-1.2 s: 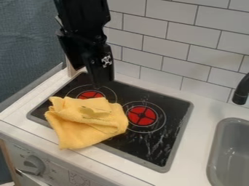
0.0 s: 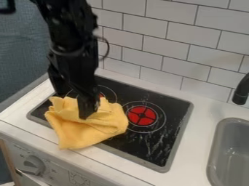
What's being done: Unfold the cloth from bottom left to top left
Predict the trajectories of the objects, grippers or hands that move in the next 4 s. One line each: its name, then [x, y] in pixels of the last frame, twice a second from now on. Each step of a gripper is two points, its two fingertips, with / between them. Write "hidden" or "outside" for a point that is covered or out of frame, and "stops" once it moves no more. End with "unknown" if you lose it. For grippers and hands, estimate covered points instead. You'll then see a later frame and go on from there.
yellow cloth: [86, 121] [86, 122] [86, 122] [88, 112] [90, 97] [89, 105] [89, 108] stops
black robot gripper: [61, 95]/[83, 118] [65, 110]/[81, 128] [71, 117]/[78, 126] [74, 90]/[78, 96] [75, 48]/[81, 53] [68, 66]/[73, 71] [65, 74]/[72, 79] [59, 73]/[75, 82] [50, 58]/[72, 68]

